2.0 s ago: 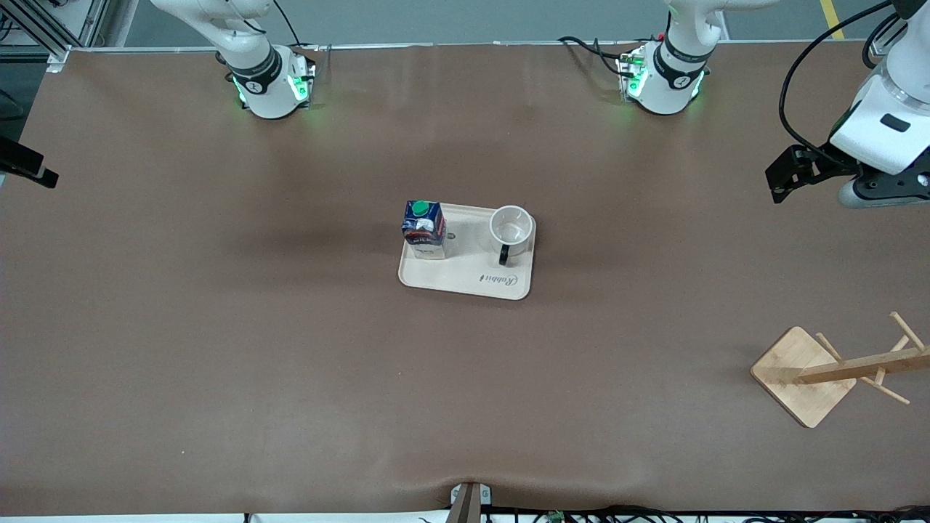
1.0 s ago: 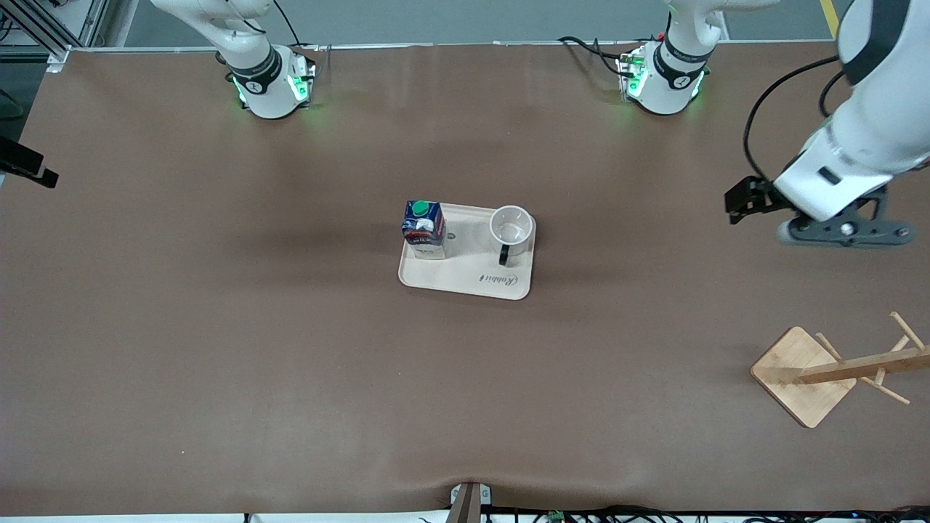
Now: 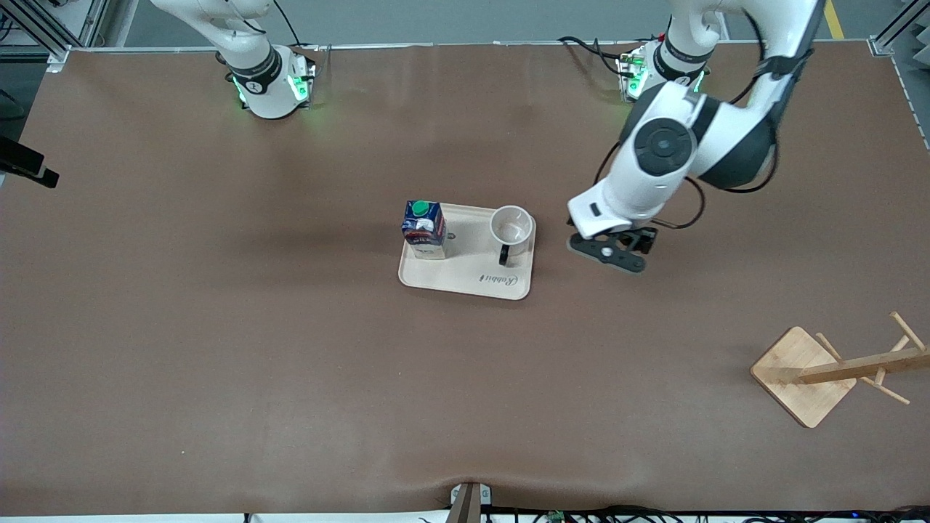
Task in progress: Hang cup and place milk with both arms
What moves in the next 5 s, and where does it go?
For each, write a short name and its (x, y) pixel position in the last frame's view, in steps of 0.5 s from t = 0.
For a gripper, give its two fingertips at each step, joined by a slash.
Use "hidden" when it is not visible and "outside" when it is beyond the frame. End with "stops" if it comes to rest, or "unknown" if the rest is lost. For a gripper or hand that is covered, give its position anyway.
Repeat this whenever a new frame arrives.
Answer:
white smiley mug: (511, 231) (511, 231) (511, 231) hidden (527, 247) (623, 246) (757, 253) (848, 269) (856, 274) (864, 280) (872, 285)
robot's left gripper: (581, 231)/(624, 248) (534, 232)/(566, 248) (508, 228)/(531, 238) (515, 240)/(518, 241) (540, 257)/(542, 257) (650, 253)/(652, 254) (790, 264)/(793, 265) (882, 289)/(885, 291) (886, 310)/(889, 312) (889, 308)/(891, 310) (906, 300)/(909, 302)
robot's right gripper: outside/(54, 182) (3, 187)/(62, 191) (41, 210)/(96, 212) (65, 217)/(115, 220) (108, 225)/(148, 229) (156, 222)/(198, 232) (267, 241)/(310, 242) (346, 232)/(389, 234) (380, 224)/(421, 227) (394, 223)/(435, 227) (397, 225)/(438, 229)

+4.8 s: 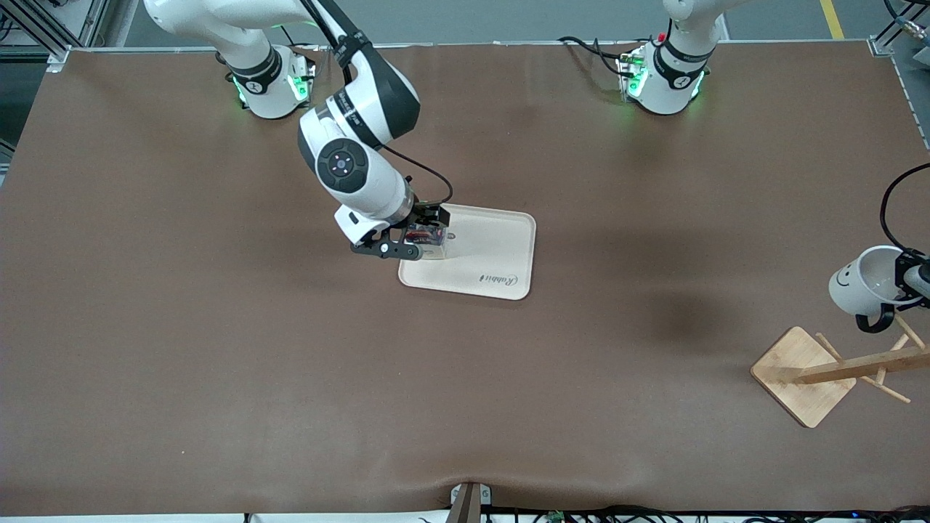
white smiley mug: (869, 283) (878, 289) (888, 295) (888, 309) (861, 309) (870, 332) stops
blue milk carton: (424, 230) (419, 225) (413, 221) (321, 226) (244, 235) (208, 224) (199, 230) (194, 232) stops
robot's left gripper: (897, 302)/(900, 304) (908, 300)/(911, 302) (919, 312)/(922, 314) (914, 322)/(928, 331) (882, 300)/outside (865, 282)/(925, 313) (869, 281)/outside (835, 252)/(900, 267) (799, 224)/(865, 230) (781, 170)/(848, 174) (786, 152)/(850, 156)
robot's right gripper: (398, 222)/(438, 225) (404, 226)/(433, 232) (391, 217)/(417, 226) (292, 218)/(317, 234) (210, 232)/(236, 245) (170, 224)/(194, 233) (159, 238)/(181, 245) (164, 227)/(187, 233) (162, 227)/(186, 231) (157, 223)/(193, 228) (149, 229)/(187, 232)

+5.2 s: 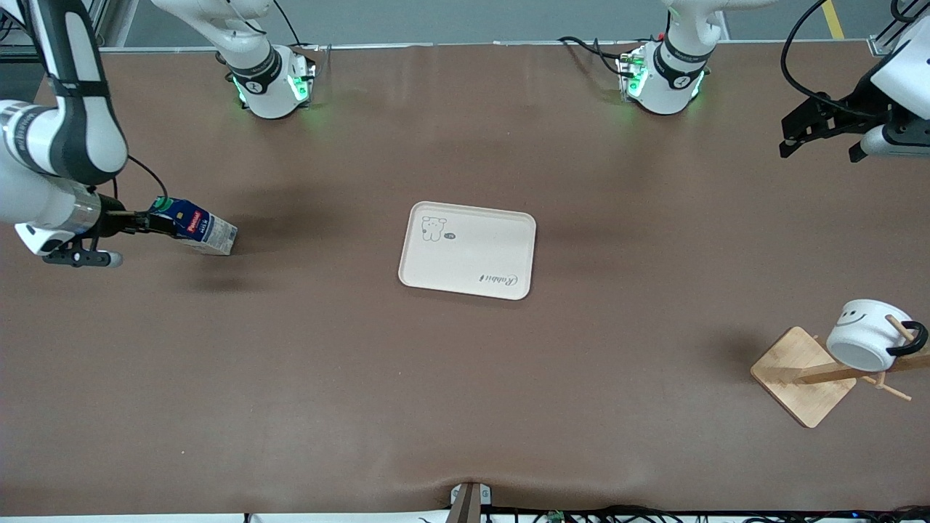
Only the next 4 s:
robot's right gripper: (135, 229)/(173, 231) (121, 212)/(161, 213) (73, 208)/(120, 205) (24, 220)/(78, 215) (16, 174)/(71, 164) (19, 161)/(77, 161) (33, 148)/(93, 150) (23, 147)/(83, 147) (23, 148)/(83, 148)

